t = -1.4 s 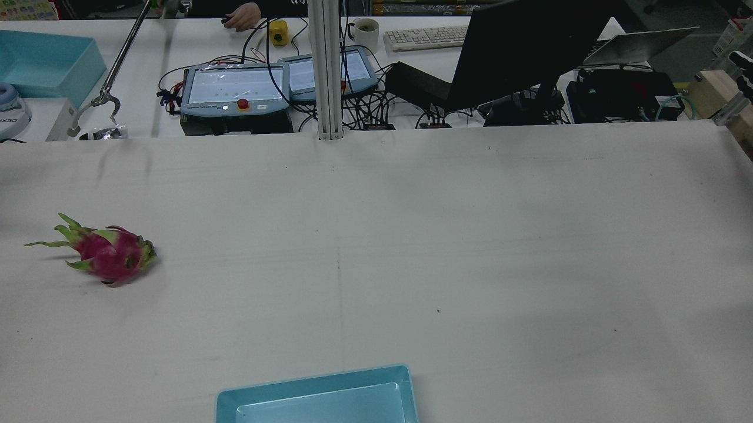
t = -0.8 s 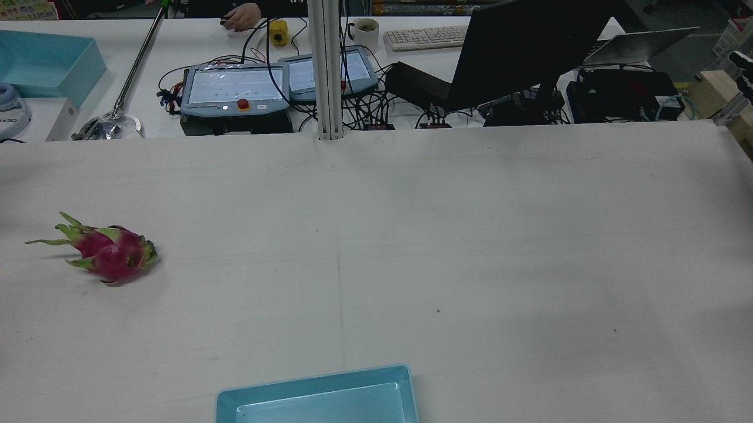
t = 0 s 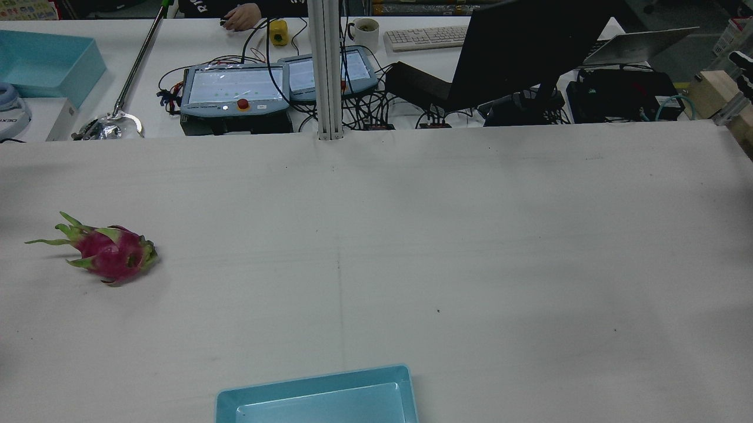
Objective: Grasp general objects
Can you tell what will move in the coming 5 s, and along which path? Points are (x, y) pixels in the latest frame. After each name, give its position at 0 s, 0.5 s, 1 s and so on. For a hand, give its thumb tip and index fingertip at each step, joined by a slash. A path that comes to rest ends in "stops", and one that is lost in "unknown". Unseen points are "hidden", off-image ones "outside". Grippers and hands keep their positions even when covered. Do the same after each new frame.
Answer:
five-fingered robot hand: outside outside outside (5, 266)/(19, 174) (34, 279)/(69, 169) (73, 288)/(117, 179) (113, 297)/(160, 193) (117, 296)/(157, 199) (122, 287)/(158, 204) (120, 295)/(157, 217) (121, 296)/(142, 231)

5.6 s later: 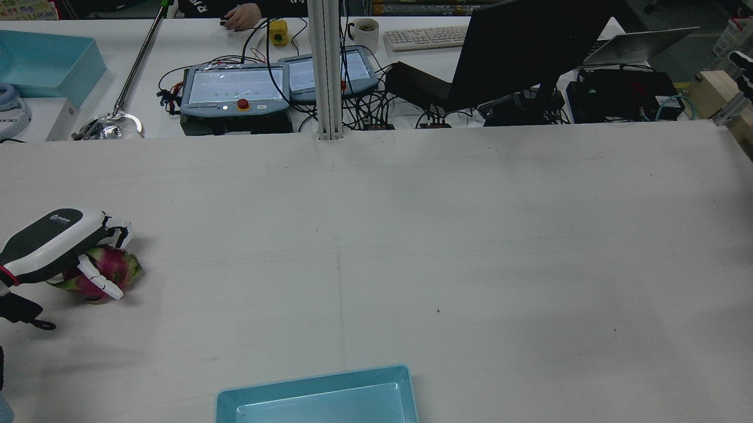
pink dragon fruit: (100, 271) (99, 270) (98, 269) (98, 268) (80, 265) (68, 266) (65, 273) (63, 280) (61, 287) stops
five-fingered robot hand: (121, 296)/(122, 247) (124, 299)/(136, 247) (127, 301)/(149, 248) (130, 304)/(163, 248) (119, 301)/(167, 214) (108, 299)/(163, 197) (97, 303)/(151, 202) (83, 312)/(136, 212) (71, 320)/(122, 223) (69, 320)/(117, 235) (76, 315)/(104, 247)

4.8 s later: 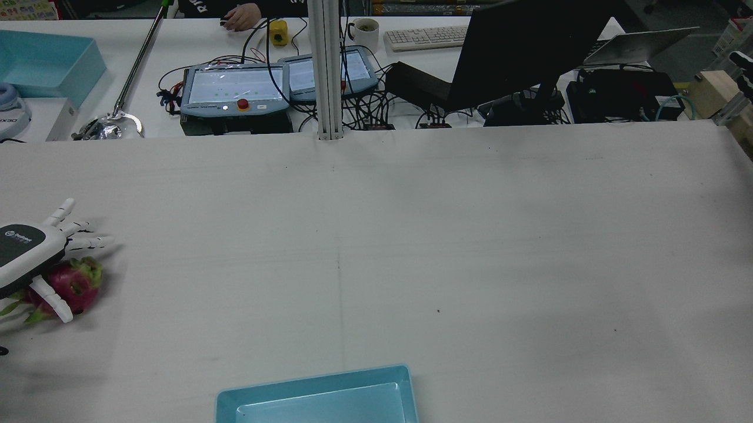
pink dragon fruit: (60, 288) (59, 287) (71, 283) (111, 265) (117, 216) (123, 190) (151, 211) (190, 252) (224, 269) (263, 262) (302, 243)
five-fingered robot hand: (68, 321)/(114, 241) (84, 308)/(91, 254) (100, 299)/(94, 255) (134, 283)/(135, 235) (131, 227)/(140, 184) (126, 193)/(152, 160) (148, 210)/(185, 186) (186, 254)/(225, 227) (220, 275)/(261, 243) (255, 272)/(300, 240) (292, 254)/(341, 223)

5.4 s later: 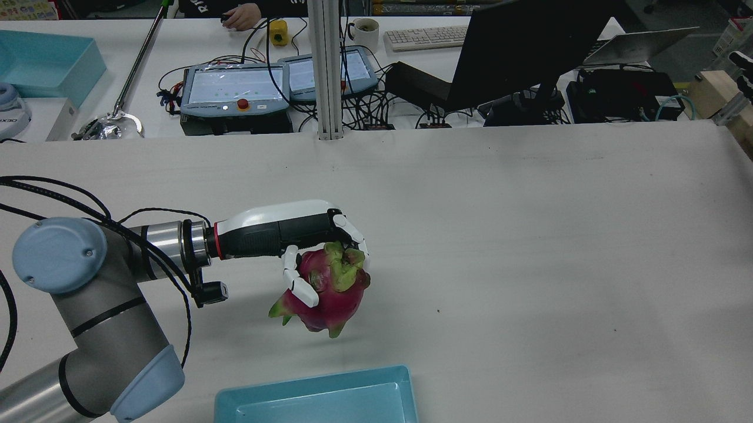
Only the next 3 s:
pink dragon fruit: (327, 289) (313, 353) (289, 385) (267, 403) (275, 422) (290, 422) (292, 422)
five-fingered robot hand: (315, 303)/(366, 261) (299, 371)/(356, 337) (257, 407)/(341, 366) (211, 422)/(329, 379) (209, 415)/(315, 371) (171, 350)/(279, 297) (93, 223)/(185, 179)

